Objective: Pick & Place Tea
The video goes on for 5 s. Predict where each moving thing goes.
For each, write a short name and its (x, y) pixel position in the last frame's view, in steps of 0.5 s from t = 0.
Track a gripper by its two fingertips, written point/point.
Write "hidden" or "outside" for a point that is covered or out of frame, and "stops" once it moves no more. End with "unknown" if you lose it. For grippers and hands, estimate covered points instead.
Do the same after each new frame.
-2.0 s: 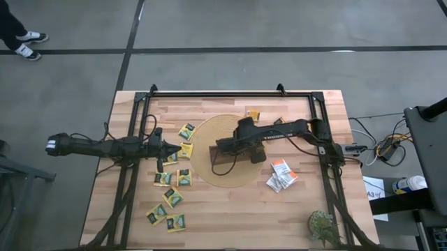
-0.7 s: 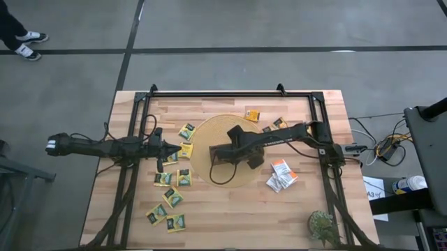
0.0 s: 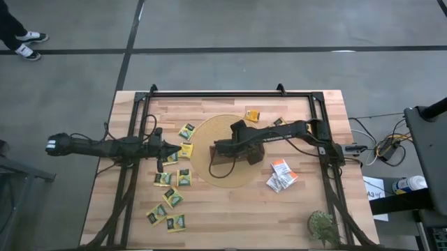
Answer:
robot's right gripper: (248, 140)/(247, 140) (247, 142)/(247, 142) (247, 142)/(247, 142) (248, 141)/(246, 137) (249, 137)/(247, 131) (254, 131)/(254, 126) (261, 121)/(262, 117) (274, 113)/(276, 110) (277, 107)/(279, 105) (277, 118)/(281, 113) (277, 122)/(280, 117)

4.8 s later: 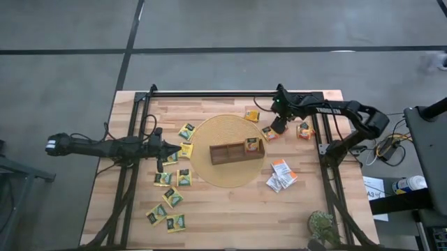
robot's right gripper: (277, 121)/(280, 116) (276, 125)/(278, 121) (276, 122)/(278, 119) (276, 121)/(277, 117) (276, 123)/(276, 118) (276, 125)/(275, 121) (276, 120)/(276, 120) (277, 113)/(277, 113) (284, 115)/(284, 114) (282, 125)/(286, 119) (280, 127)/(282, 124)

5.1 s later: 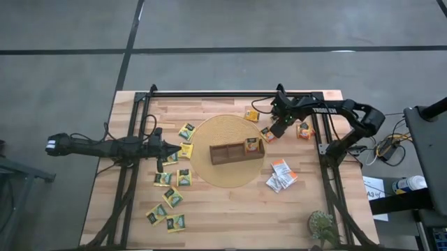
orange tea packet: (277, 121) (276, 119) (275, 121) (270, 131) (265, 138) (260, 144) (258, 144) (255, 141) stops
robot's right gripper: (280, 125)/(281, 124) (276, 123)/(276, 123) (273, 125)/(273, 125) (269, 137)/(269, 137) (258, 148)/(258, 148) (257, 152)/(257, 152) (256, 146)/(256, 146) (252, 145)/(252, 145) (253, 146)/(254, 146) (251, 147)/(256, 145) (243, 147)/(249, 143)

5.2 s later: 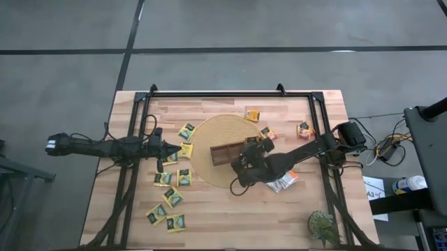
robot's right gripper: (240, 145)/(246, 141) (265, 124)/(273, 122) (284, 122)/(292, 121) (296, 129)/(304, 129) (304, 129)/(311, 130) (301, 130)/(307, 131) (299, 135)/(307, 136) (301, 135)/(307, 136) (299, 134)/(299, 134) (282, 129)/(282, 129) (262, 138)/(262, 138)

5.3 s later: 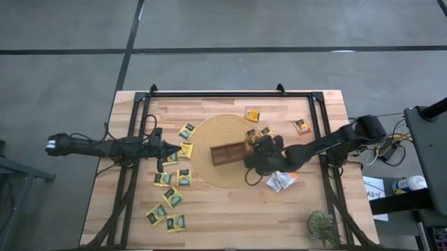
robot's right gripper: (251, 143)/(252, 143) (253, 145)/(253, 145) (256, 146)/(256, 146) (255, 146)/(258, 145) (252, 146)/(257, 144) (248, 147)/(255, 143) (246, 151)/(251, 145) (253, 145)/(257, 140) (252, 144)/(255, 140) (257, 131)/(260, 128) (278, 114)/(282, 112)

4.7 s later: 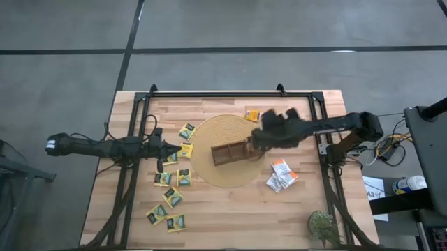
orange tea packet: hidden hidden (268, 135) hidden hidden hidden (267, 130) (266, 123) (256, 126) (249, 132) (252, 135)
robot's right gripper: (269, 118)/(273, 116) (278, 117)/(282, 115) (280, 122)/(285, 120) (269, 131)/(277, 127) (267, 139)/(276, 136) (272, 139)/(277, 137) (275, 137)/(276, 137) (269, 127)/(270, 127) (259, 135)/(259, 134) (252, 140)/(252, 139) (255, 144)/(256, 143)

